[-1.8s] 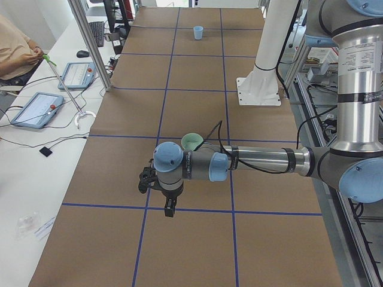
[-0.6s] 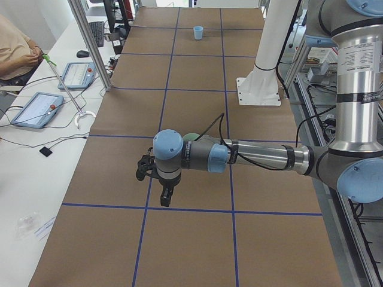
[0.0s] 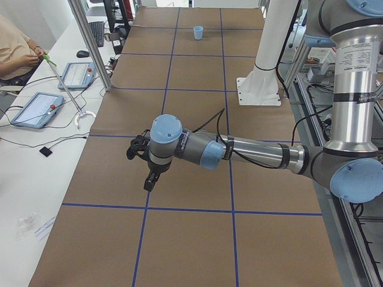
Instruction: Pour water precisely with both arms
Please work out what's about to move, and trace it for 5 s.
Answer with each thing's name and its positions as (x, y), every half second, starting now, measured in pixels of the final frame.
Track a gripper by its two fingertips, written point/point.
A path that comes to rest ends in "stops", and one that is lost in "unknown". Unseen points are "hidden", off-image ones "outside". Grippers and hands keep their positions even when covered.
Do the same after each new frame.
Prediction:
light green bowl: hidden hidden hidden hidden hidden hidden (192, 139) (190, 129) (183, 109) (183, 101) (183, 94)
robot's left gripper: (151, 188)/(162, 169) (144, 176)/(154, 158) (156, 168)/(165, 150) (173, 165)/(178, 149) (184, 160)/(188, 145) (189, 158)/(192, 145) (191, 150)/(192, 147) (189, 136)/(189, 136) (180, 113)/(181, 113) (180, 95)/(180, 95) (180, 93)/(181, 91)

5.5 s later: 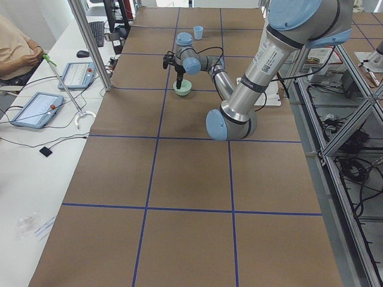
robot's left gripper: (178, 89)/(180, 79) (173, 101)/(179, 90) (153, 133)/(164, 120) (137, 175)/(152, 160) (137, 199)/(151, 181) stops
robot's right gripper: (190, 5)/(188, 1) (188, 7)/(188, 2) (189, 14)/(191, 9) (191, 20)/(195, 15) (193, 25)/(199, 19) (197, 29)/(203, 24) (196, 35)/(203, 30) (196, 36)/(203, 31) (196, 36)/(203, 31) (194, 35)/(202, 30) (190, 35)/(196, 31)

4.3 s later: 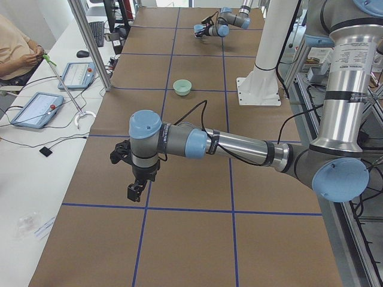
light blue cup: (199, 31) (195, 29) (191, 27) (183, 27) (175, 27) (174, 34) (179, 43) (183, 51) (183, 57) (183, 62) (182, 66)
robot's left gripper: (137, 200)/(152, 182) (137, 200)/(151, 182) (138, 201)/(152, 182) (145, 208)/(155, 188) (152, 213)/(160, 192) (156, 214)/(164, 192) (159, 215)/(167, 193) (160, 216)/(167, 194) stops
robot's right gripper: (195, 35)/(203, 30) (191, 35)/(197, 31) (187, 31)/(193, 27) (176, 30)/(182, 26) (170, 34)/(175, 29) (172, 44)/(173, 38) (180, 51)/(176, 46) (187, 61)/(180, 57) (187, 68)/(181, 63) (187, 71)/(181, 65) (187, 74)/(181, 68)

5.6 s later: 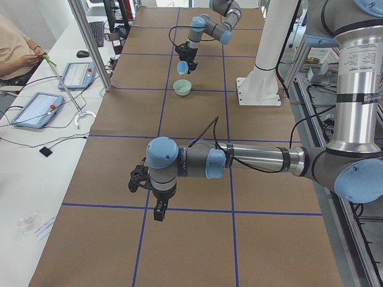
light blue cup: (183, 68) (183, 67) (184, 67) (182, 64) (179, 62) (176, 57) (170, 47) (167, 39) (173, 37) (178, 34) (179, 35)
robot's right gripper: (188, 75)/(182, 69) (189, 75)/(182, 69) (189, 74)/(182, 68) (188, 73)/(182, 67) (185, 73)/(179, 67) (178, 68)/(174, 63) (167, 57)/(165, 52) (164, 46)/(165, 42) (169, 41)/(171, 38) (175, 41)/(176, 36) (177, 40)/(178, 35)

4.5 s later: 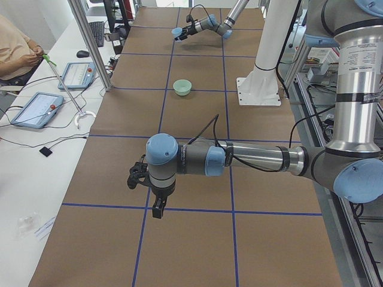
robot's left gripper: (160, 214)/(167, 192) (160, 214)/(167, 192) (160, 214)/(167, 192) (159, 214)/(166, 192) (159, 214)/(166, 192) (159, 214)/(167, 192) (158, 213)/(166, 191) (147, 200)/(157, 179) (133, 171)/(144, 152) (136, 140)/(143, 123) (154, 120)/(159, 105)
robot's right gripper: (175, 41)/(176, 37) (177, 40)/(178, 35) (178, 40)/(178, 35) (178, 39)/(179, 33) (179, 38)/(179, 32) (178, 36)/(179, 30) (176, 33)/(176, 27) (174, 26)/(173, 21) (174, 18)/(173, 13) (177, 10)/(175, 5) (181, 5)/(179, 0)

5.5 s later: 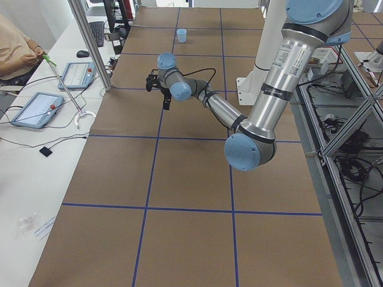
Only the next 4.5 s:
light green bowl: hidden hidden (183, 87) (183, 88) (184, 88) (184, 88) (182, 86) (182, 100) (184, 126) (186, 143)
robot's left gripper: (167, 110)/(170, 96) (173, 101)/(175, 89) (180, 100)/(181, 90) (185, 97)/(185, 89) (185, 97)/(185, 92) (185, 93)/(185, 93) (182, 88)/(182, 88) (179, 102)/(179, 102) (179, 131)/(179, 130) (182, 150)/(182, 150)

